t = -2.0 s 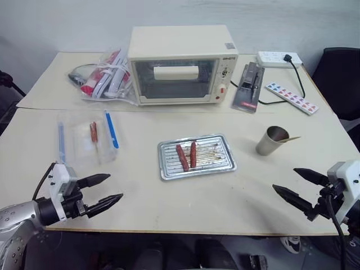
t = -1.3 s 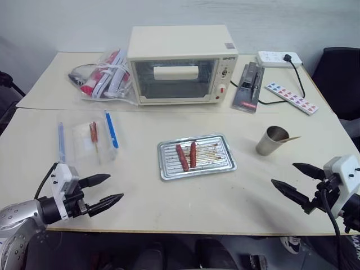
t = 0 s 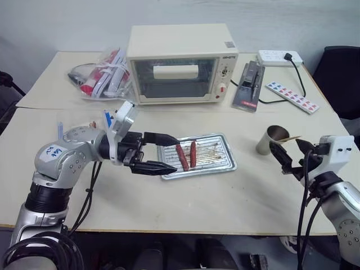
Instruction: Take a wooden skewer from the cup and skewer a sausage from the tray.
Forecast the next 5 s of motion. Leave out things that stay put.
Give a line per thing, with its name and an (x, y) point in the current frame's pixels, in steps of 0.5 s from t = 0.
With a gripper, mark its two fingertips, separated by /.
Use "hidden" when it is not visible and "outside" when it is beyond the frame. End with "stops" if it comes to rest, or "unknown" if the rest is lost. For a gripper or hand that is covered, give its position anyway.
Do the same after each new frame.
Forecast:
wooden skewer: (281, 141) (278, 140) (279, 140) (279, 139) (291, 96) (204, 109) (197, 121) (191, 126) (184, 127) (172, 126) (161, 124)
left gripper: (180, 142)/(177, 170) (181, 138)/(179, 165) (183, 136)/(181, 165) (184, 135)/(183, 164) (177, 134)/(178, 161) (177, 119)/(183, 145) (175, 116)/(182, 139) (184, 119)/(188, 136) (180, 120)/(183, 132) (167, 122)/(169, 129) (155, 123)/(156, 127)
right gripper: (269, 141)/(295, 139) (263, 134)/(289, 132) (270, 129)/(280, 128) (276, 124)/(279, 123) (304, 69)/(305, 66) (224, 88)/(224, 85) (217, 103)/(217, 100) (211, 108)/(212, 105) (212, 117)/(213, 114) (215, 128)/(216, 126) (217, 140)/(220, 138)

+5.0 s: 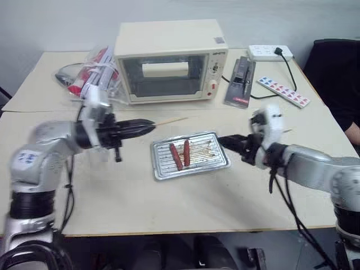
wooden skewer: (161, 124) (139, 129) (139, 129) (141, 127) (142, 124) (144, 124) (145, 125) (149, 127) (156, 141) (163, 160) (166, 159)
red sausage: (187, 153) (190, 154) (189, 155) (192, 153) (195, 152) (194, 152) (193, 152) (200, 155) (212, 162) (217, 166) (215, 168)
left gripper: (155, 123)/(156, 127) (131, 128)/(133, 132) (132, 129)/(133, 132) (133, 127)/(134, 130) (134, 124)/(135, 128) (136, 124)/(137, 128) (137, 124)/(138, 128) (142, 127)/(143, 130) (147, 139)/(147, 142) (151, 156)/(150, 160) (154, 155)/(153, 159)
right gripper: (217, 140)/(220, 138) (194, 146)/(207, 140) (185, 151)/(196, 144) (186, 151)/(195, 146) (188, 151)/(196, 147) (191, 154)/(199, 150) (194, 156)/(200, 151) (202, 160)/(207, 155) (217, 168)/(221, 162) (224, 173)/(228, 164) (223, 174)/(226, 166)

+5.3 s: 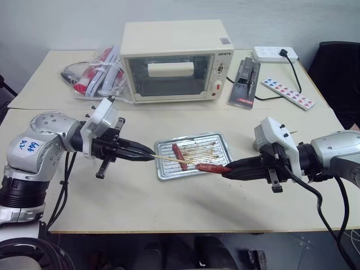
wooden skewer: (168, 159) (168, 158) (168, 157) (167, 157) (168, 157) (169, 157) (173, 154) (176, 153) (178, 155) (180, 157) (162, 145)
red sausage: (214, 169) (213, 168) (212, 168) (213, 169) (211, 167) (209, 166) (207, 163) (206, 161) (203, 161) (203, 163) (183, 145)
left gripper: (156, 154)/(155, 159) (156, 153)/(155, 158) (156, 152)/(155, 156) (155, 151)/(154, 155) (156, 152)/(155, 156) (158, 152)/(157, 156) (161, 149)/(160, 153) (164, 147)/(163, 152) (166, 149)/(165, 153) (168, 151)/(167, 156) (150, 143)/(150, 147)
right gripper: (222, 175)/(224, 167) (221, 175)/(224, 166) (220, 174)/(223, 165) (220, 176)/(224, 167) (220, 174)/(223, 165) (218, 173)/(221, 164) (216, 171)/(220, 162) (215, 170)/(218, 161) (212, 170)/(216, 161) (210, 174)/(211, 158) (208, 158)/(210, 138)

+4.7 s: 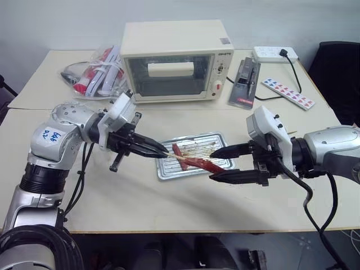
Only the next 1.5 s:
wooden skewer: (181, 158) (150, 137) (79, 133) (73, 135)
red sausage: (204, 165) (169, 132) (91, 119) (81, 120)
left gripper: (169, 152)/(168, 157) (137, 137)/(138, 141) (73, 138)/(76, 140) (64, 135)/(70, 135)
right gripper: (209, 177)/(209, 156) (207, 146)/(210, 126) (200, 152)/(201, 121) (197, 151)/(197, 118)

